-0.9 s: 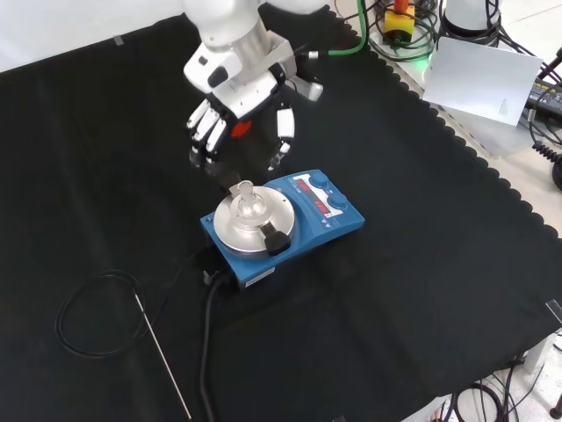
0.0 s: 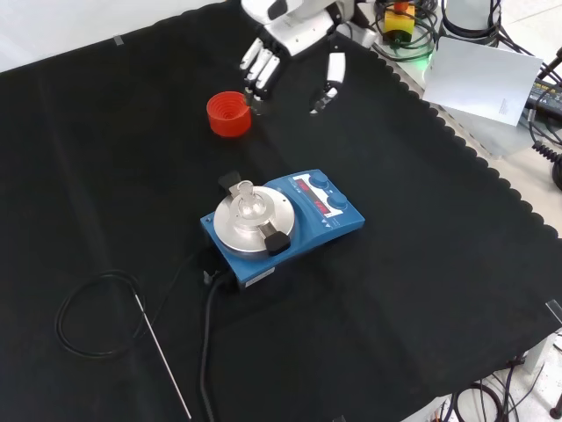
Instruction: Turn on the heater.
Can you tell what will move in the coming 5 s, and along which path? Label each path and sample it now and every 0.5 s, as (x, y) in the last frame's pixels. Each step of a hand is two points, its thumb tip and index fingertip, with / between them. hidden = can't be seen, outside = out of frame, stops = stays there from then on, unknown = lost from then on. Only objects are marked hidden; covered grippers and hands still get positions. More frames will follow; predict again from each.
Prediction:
white and black five-fingered robot hand: (313, 113)/(258, 113) (339, 119)/(285, 126) (357, 131)/(306, 148) (371, 143)/(323, 169) (379, 151)/(333, 182) (380, 155)/(334, 186) (381, 158)/(336, 191) (380, 160)/(335, 192) (379, 162)/(333, 194) (378, 164)/(332, 195) (380, 166)/(334, 199)

